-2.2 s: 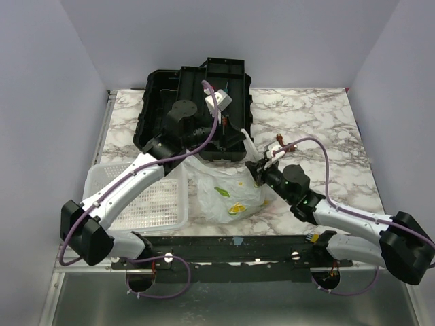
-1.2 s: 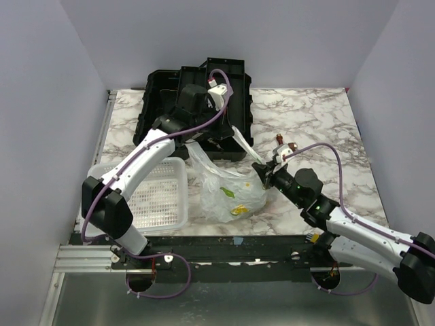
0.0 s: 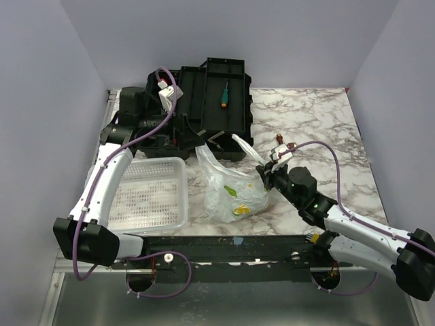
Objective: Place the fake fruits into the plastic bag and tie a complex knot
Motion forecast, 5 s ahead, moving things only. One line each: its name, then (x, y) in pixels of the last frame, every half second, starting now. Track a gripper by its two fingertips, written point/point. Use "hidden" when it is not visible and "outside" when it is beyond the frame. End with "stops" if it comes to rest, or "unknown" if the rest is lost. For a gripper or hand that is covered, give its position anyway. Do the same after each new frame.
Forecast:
robot's left gripper: (193, 130)/(204, 141) (201, 139)/(201, 139) (201, 136)/(201, 137) (202, 135)/(202, 135) (203, 133)/(204, 133) (190, 131)/(190, 131) (183, 139)/(185, 139) (166, 144)/(181, 146) (197, 154)/(213, 152) (200, 154)/(214, 149) (197, 157)/(214, 150)
robot's right gripper: (257, 166)/(257, 166) (251, 164)/(259, 159) (238, 155)/(255, 134) (200, 159)/(214, 138) (209, 173)/(211, 170) (213, 174)/(213, 174) (217, 178)/(217, 178) (221, 183)/(221, 183) (222, 175)/(222, 175) (221, 172)/(222, 172) (222, 170)/(223, 170)

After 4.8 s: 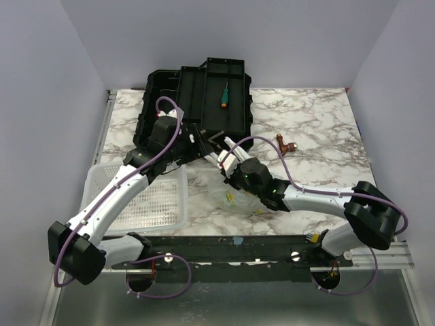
robot's left gripper: (197, 155)/(213, 149) (202, 160)/(216, 155) (212, 156)/(213, 156) (212, 160)/(213, 160) (208, 155)/(209, 155) (204, 147)/(204, 147) (206, 145)/(206, 145) (210, 143)/(210, 143) (220, 156)/(221, 157) (239, 167)/(239, 167) (242, 169)/(242, 170)
robot's right gripper: (223, 172)/(223, 172) (222, 170)/(223, 170) (221, 173)/(221, 172) (207, 184)/(215, 159) (200, 164)/(206, 132) (263, 137)/(275, 118) (265, 178)/(272, 160) (255, 166)/(257, 162) (253, 155)/(253, 155) (246, 164)/(247, 161) (246, 175)/(249, 159)

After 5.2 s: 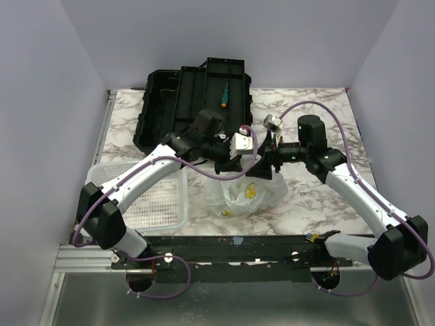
white plastic bag with lemon print: (245, 190) (245, 190) (246, 190) (246, 190) (245, 189) (246, 188) (247, 182) (248, 182) (249, 181) (248, 184) (241, 189)
robot's left gripper: (243, 170)/(243, 170) (245, 172)/(245, 173) (214, 138)/(218, 155) (223, 130)/(226, 148) (226, 142)/(226, 142) (235, 178)/(235, 178) (236, 175)/(236, 175) (238, 172)/(238, 172) (238, 170)/(238, 170) (241, 173)/(241, 173) (247, 168)/(248, 168)
robot's right gripper: (245, 173)/(248, 161) (246, 165)/(246, 165) (247, 165)/(247, 165) (248, 167)/(248, 166) (249, 166)/(249, 166) (248, 161)/(248, 161) (249, 161)/(249, 161) (237, 170)/(245, 160) (264, 120)/(274, 114) (258, 167)/(262, 163) (237, 181)/(241, 177)

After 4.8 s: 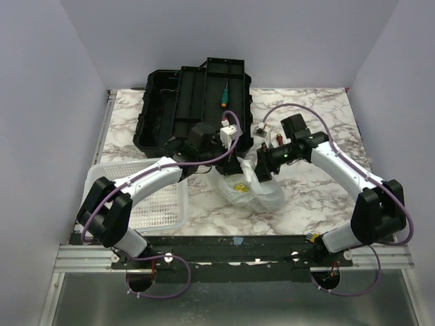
white plastic bag with lemon print: (247, 186) (234, 192) (234, 194) (235, 196) (235, 196) (235, 195) (236, 194) stops
robot's left gripper: (244, 170)/(245, 171) (250, 174)/(250, 174) (247, 176)/(247, 176) (247, 177)/(247, 177) (248, 178)/(248, 179) (249, 178)/(249, 178) (248, 178)/(248, 178) (236, 168)/(239, 175) (212, 165)/(216, 180) (227, 174)/(230, 185) (231, 171)/(232, 172)
robot's right gripper: (248, 182)/(252, 177) (231, 173)/(234, 168) (253, 173)/(257, 164) (256, 175)/(259, 169) (248, 175)/(250, 169) (245, 178)/(248, 170) (247, 175)/(247, 175) (250, 177)/(250, 177) (250, 174)/(250, 174) stops

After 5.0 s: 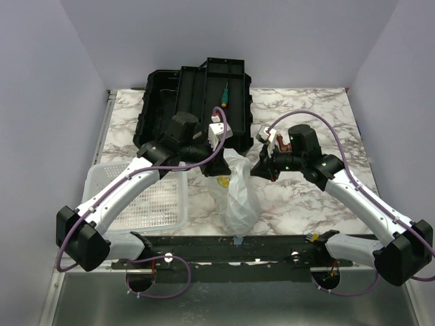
white plastic bag with lemon print: (237, 192) (236, 191) (236, 191) (236, 192) (236, 192) (234, 181) (235, 178) (228, 181) (226, 186) stops
robot's left gripper: (231, 171)/(232, 172) (212, 170)/(212, 170) (205, 177)/(205, 177) (207, 174)/(207, 175) (207, 174)/(207, 174) (188, 160)/(188, 160) (183, 168)/(183, 168) (163, 158)/(163, 158) (180, 167)/(180, 167) stops
robot's right gripper: (250, 172)/(250, 172) (262, 172)/(263, 172) (258, 185)/(261, 176) (247, 188)/(254, 172) (248, 186)/(248, 185) (268, 174)/(268, 173) (287, 185)/(287, 185) (312, 181)/(312, 181) (285, 180)/(294, 166) (263, 191)/(269, 180) (266, 192)/(266, 192)

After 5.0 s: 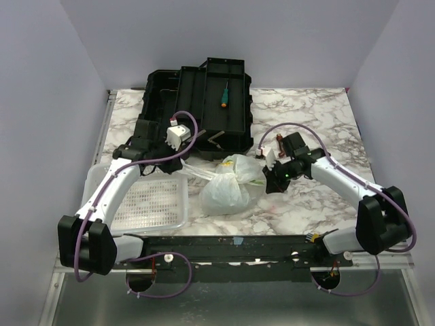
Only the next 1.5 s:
white plastic bag with lemon print: (229, 185) (237, 181) (243, 180) (241, 181)
robot's left gripper: (181, 166)/(181, 166) (187, 171)/(187, 171) (190, 172)/(190, 172) (185, 158)/(188, 162)
robot's right gripper: (267, 191)/(267, 191) (286, 181)/(287, 181) (290, 189)/(290, 189) (287, 177)/(296, 168)

